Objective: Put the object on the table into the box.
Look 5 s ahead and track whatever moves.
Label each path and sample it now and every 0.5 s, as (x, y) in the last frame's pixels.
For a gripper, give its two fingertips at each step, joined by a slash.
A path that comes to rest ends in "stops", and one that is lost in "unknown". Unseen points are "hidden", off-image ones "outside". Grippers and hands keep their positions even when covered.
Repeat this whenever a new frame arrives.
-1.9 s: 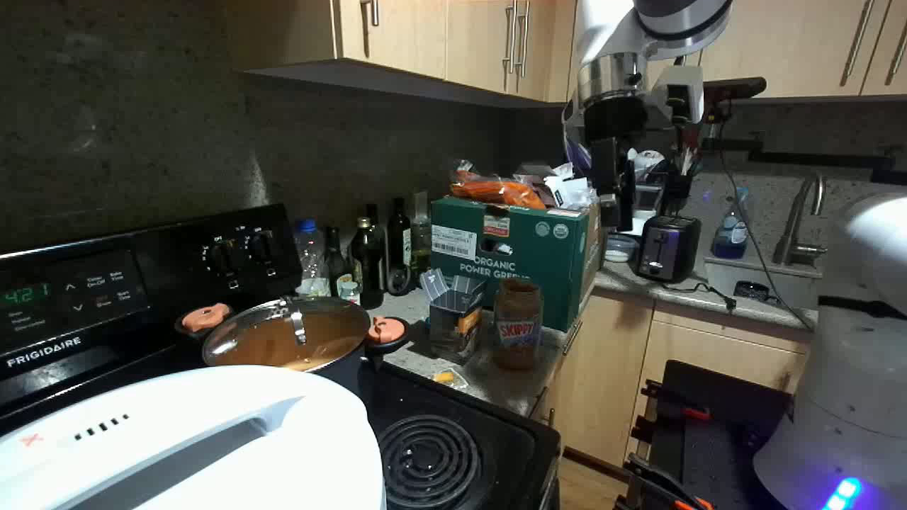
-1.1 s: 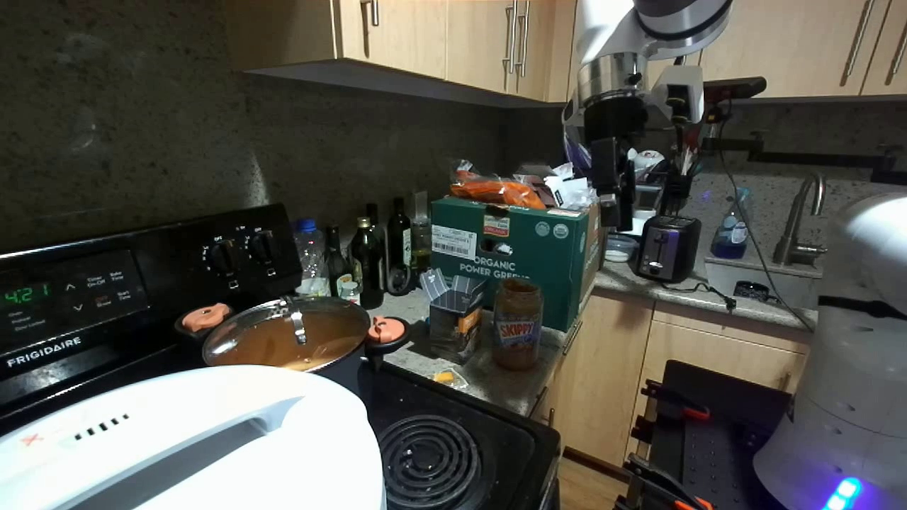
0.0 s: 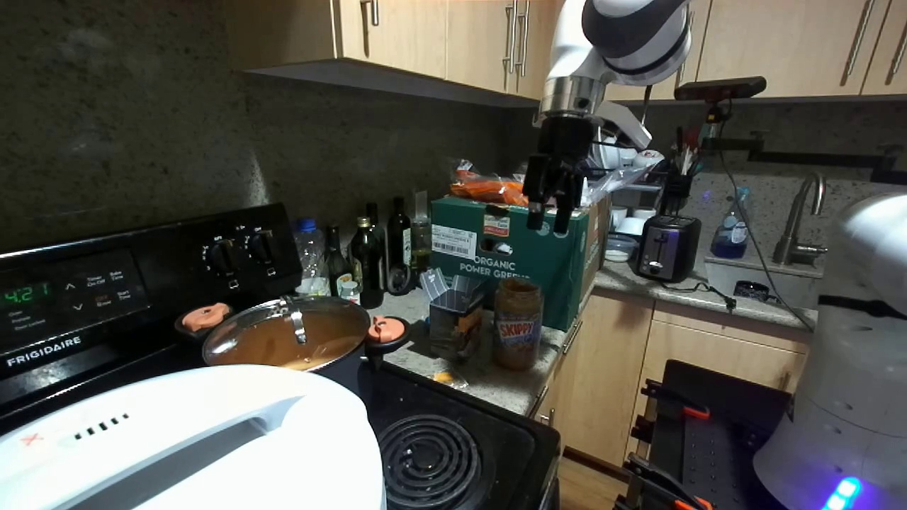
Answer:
gripper: (558, 232)/(534, 229) (552, 234)/(528, 230) (538, 246)/(508, 240) (523, 248)/(484, 244) (516, 260)/(472, 260) (511, 279)/(467, 282) (509, 296)/(466, 298) (510, 308)/(466, 312) (507, 356)/(463, 364) (488, 363)/(444, 368) (487, 367)/(444, 372)

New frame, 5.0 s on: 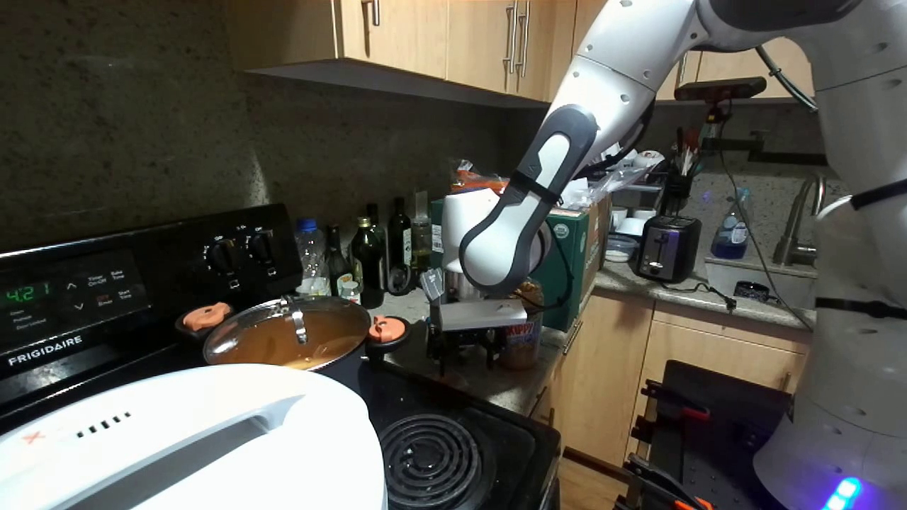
gripper: (487, 367)/(444, 372) (485, 379)/(441, 385) (489, 383)/(446, 390) (476, 383)/(440, 388) (459, 380)/(446, 382) (445, 375)/(445, 375) (437, 336)/(436, 336) (435, 301)/(435, 301) (435, 296)/(435, 296) (460, 327)/(444, 328) (480, 333)/(450, 336)

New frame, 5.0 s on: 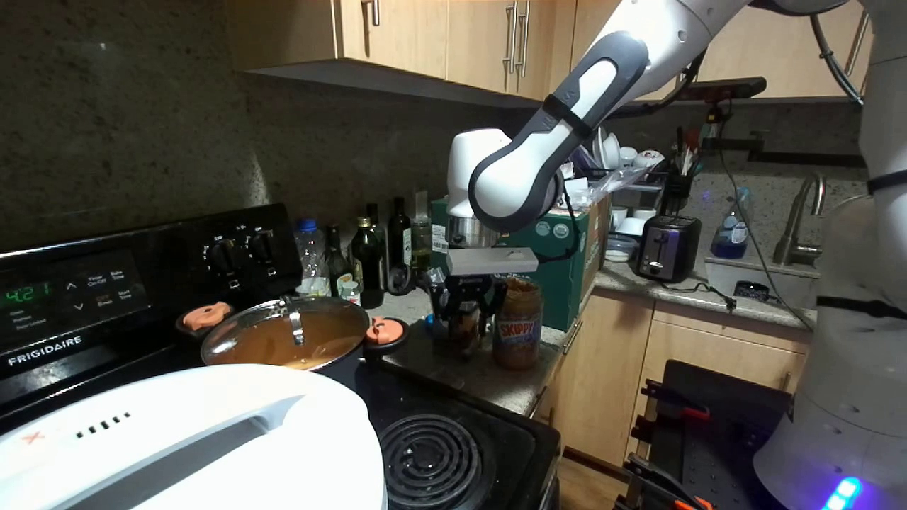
small clear packet with orange contents: (448, 378) (448, 378) (448, 378) (448, 378) (448, 378) (448, 378) (448, 378) (440, 369) (429, 349) (426, 313) (423, 279)
gripper: (480, 333)/(450, 336) (483, 349)/(452, 353) (485, 364)/(455, 369) (486, 373)/(455, 378) (481, 370)/(448, 376) (473, 378)/(443, 383) (460, 383)/(452, 384) (453, 380)/(450, 381) (441, 357)/(438, 357) (440, 320)/(437, 321) (433, 281)/(430, 281)

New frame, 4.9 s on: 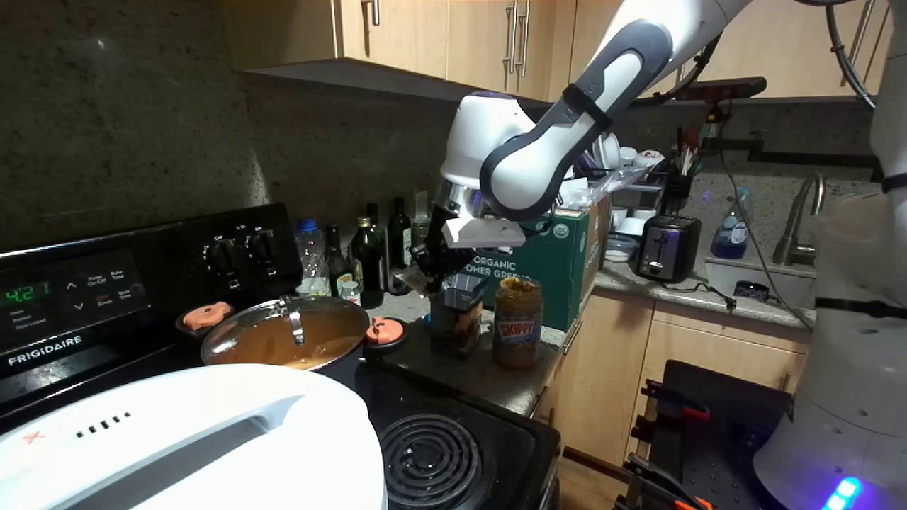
small clear packet with orange contents: (419, 283) (434, 267) (455, 275) (451, 282) (448, 282) (445, 279) (442, 279) (440, 281) stops
gripper: (434, 290)/(431, 290) (444, 269)/(442, 269) (466, 275)/(464, 275) (473, 290)/(471, 290) (467, 284)/(464, 285) (464, 277)/(461, 277) (462, 272)/(460, 272) (463, 275)/(460, 275) (462, 286)/(460, 286) (467, 285)/(452, 284) (476, 264)/(438, 261)

